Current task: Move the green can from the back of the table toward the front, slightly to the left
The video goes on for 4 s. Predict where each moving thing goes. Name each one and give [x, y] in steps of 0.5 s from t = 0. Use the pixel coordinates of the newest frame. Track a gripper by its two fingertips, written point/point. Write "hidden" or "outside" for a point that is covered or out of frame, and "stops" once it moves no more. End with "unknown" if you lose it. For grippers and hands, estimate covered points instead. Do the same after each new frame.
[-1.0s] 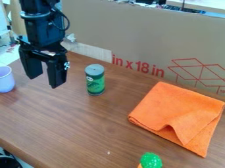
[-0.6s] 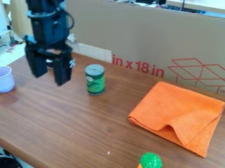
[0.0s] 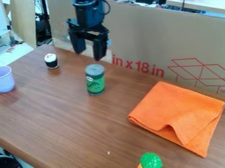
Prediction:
green can: [95, 80] [95, 80] [95, 81] [95, 82] [95, 83] [82, 94] [70, 105] [58, 116] [51, 123]
black robot gripper: [81, 52]/[99, 60] [96, 51]/[114, 57] [96, 61]/[113, 67] [95, 71]/[113, 78] [95, 82]/[112, 88] [80, 91]/[98, 99] [65, 101]/[85, 109] [52, 107]/[73, 117] [49, 103]/[70, 110]

